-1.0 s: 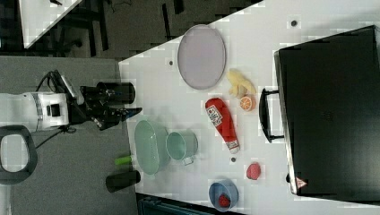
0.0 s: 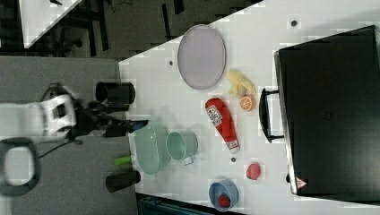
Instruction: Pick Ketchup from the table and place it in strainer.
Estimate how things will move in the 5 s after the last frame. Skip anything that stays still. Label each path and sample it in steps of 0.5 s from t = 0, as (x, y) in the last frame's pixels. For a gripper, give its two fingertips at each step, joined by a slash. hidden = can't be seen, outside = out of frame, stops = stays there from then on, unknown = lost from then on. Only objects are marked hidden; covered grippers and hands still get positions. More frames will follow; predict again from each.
red ketchup bottle: (222, 123) (222, 123) (222, 123) (222, 124) (222, 124) (217, 125) (195, 127) (161, 133) (140, 142) (135, 146) (145, 146)
black robot gripper: (148, 122)/(129, 107) (185, 112)/(173, 107) (204, 111)/(193, 109) (216, 115)/(202, 113) (227, 119)/(212, 117) (226, 121)/(210, 119) (205, 123)/(188, 121) (171, 129)/(156, 128) (149, 140)/(134, 139) (142, 144)/(126, 143) (147, 143)/(132, 140)

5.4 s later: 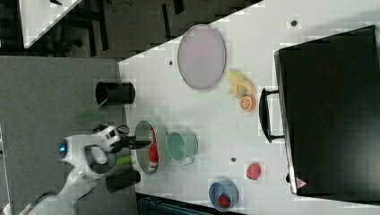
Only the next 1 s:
black robot gripper: (151, 143)/(136, 138) (137, 144)/(122, 131) (124, 146)/(108, 124)

